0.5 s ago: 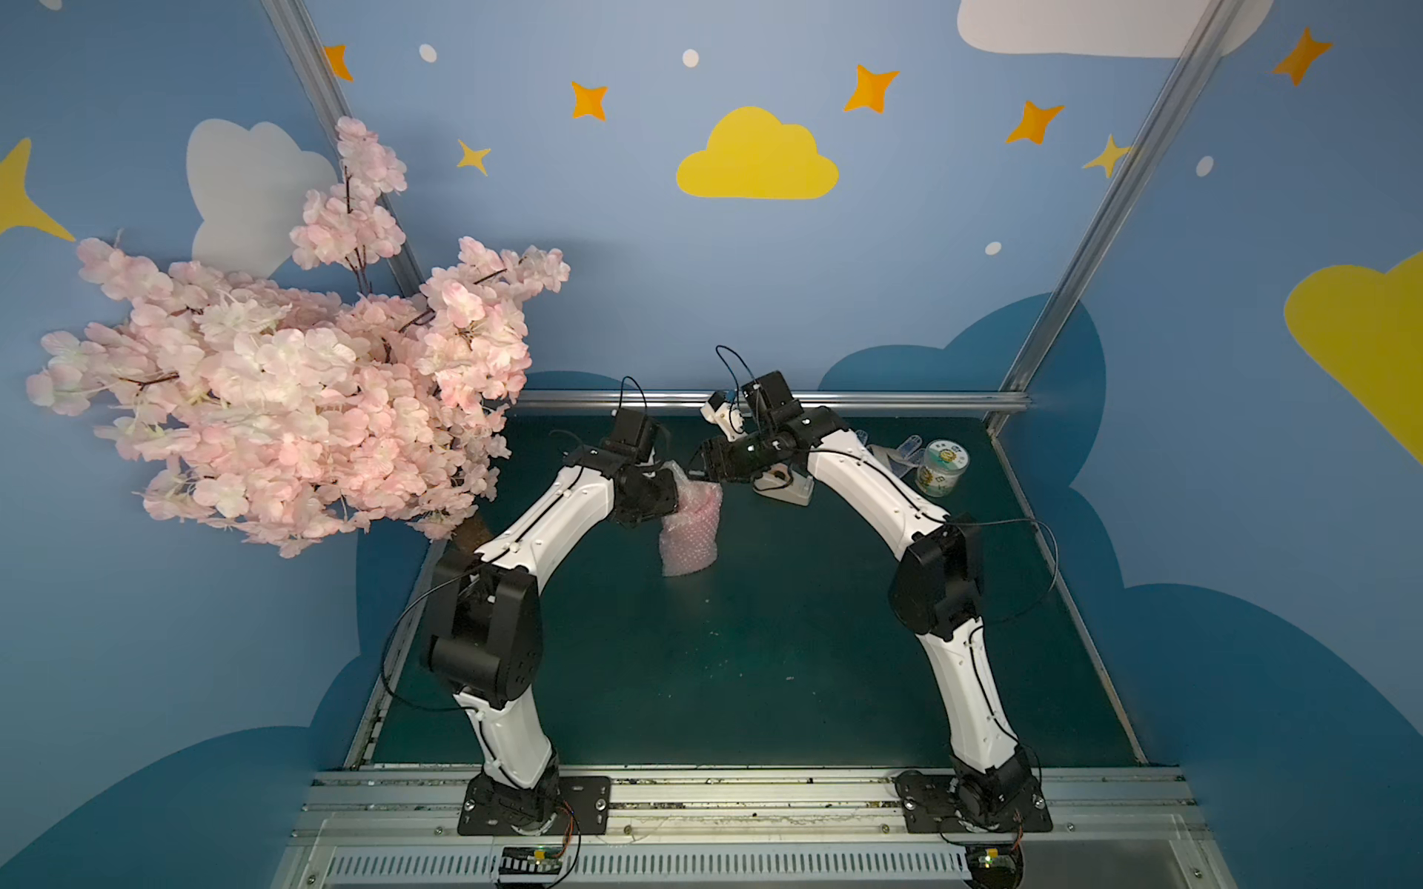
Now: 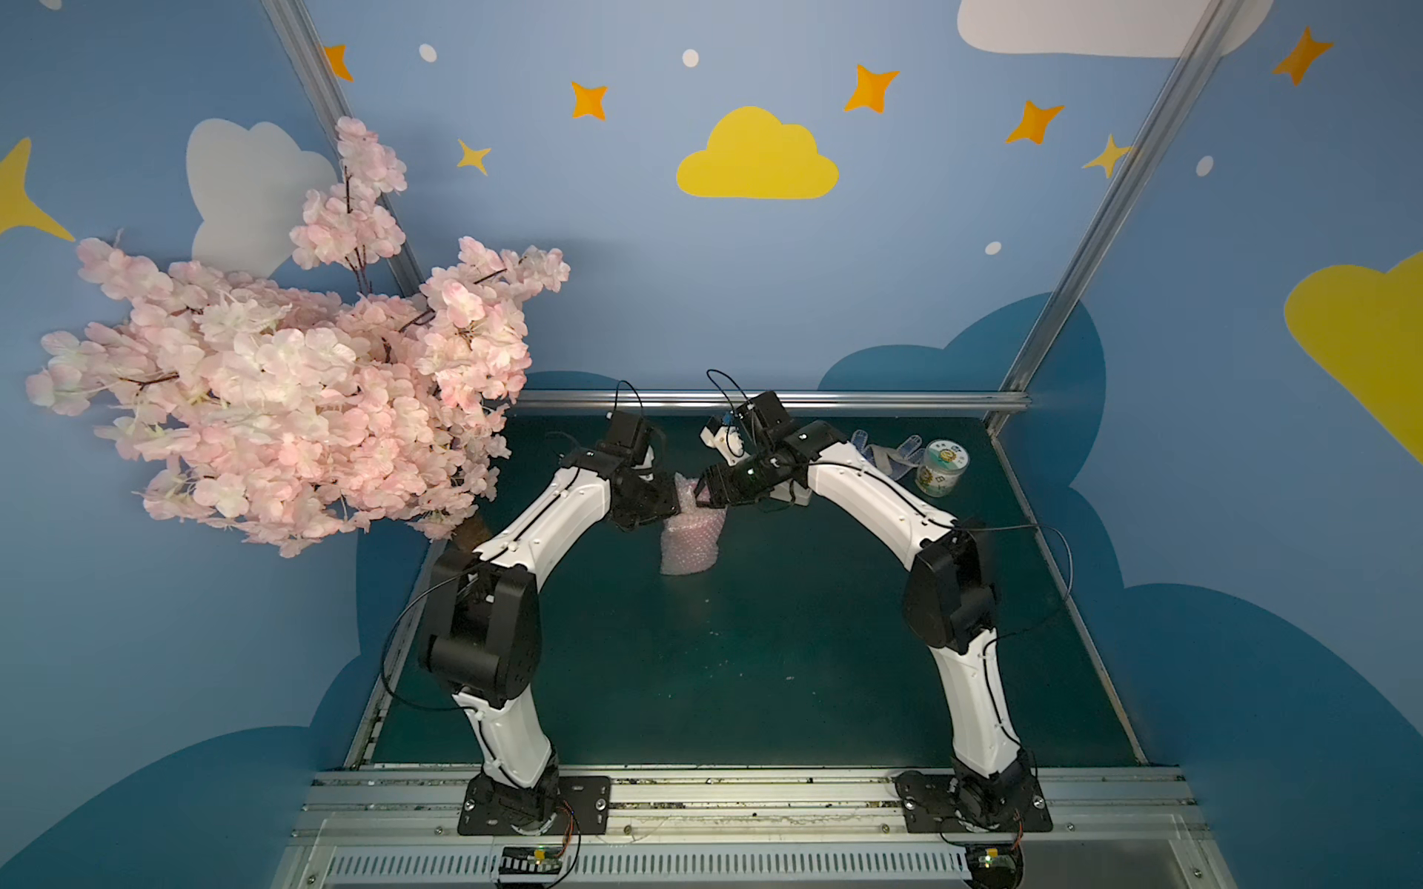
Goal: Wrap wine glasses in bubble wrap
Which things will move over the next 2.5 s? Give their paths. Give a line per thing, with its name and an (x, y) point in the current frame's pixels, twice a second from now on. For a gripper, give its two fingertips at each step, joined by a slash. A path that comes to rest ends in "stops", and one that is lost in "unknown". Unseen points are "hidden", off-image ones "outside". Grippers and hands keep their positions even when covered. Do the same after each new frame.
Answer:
robot's left gripper: (655, 516)/(681, 508) (651, 512)/(682, 499) (662, 527)/(682, 519) (642, 524)/(678, 511) (574, 502)/(629, 490) (537, 552)/(589, 546)
robot's right gripper: (690, 503)/(712, 501) (688, 515)/(711, 509) (690, 505)/(713, 501) (725, 452)/(751, 451) (846, 525)/(887, 524) (896, 553)/(939, 552)

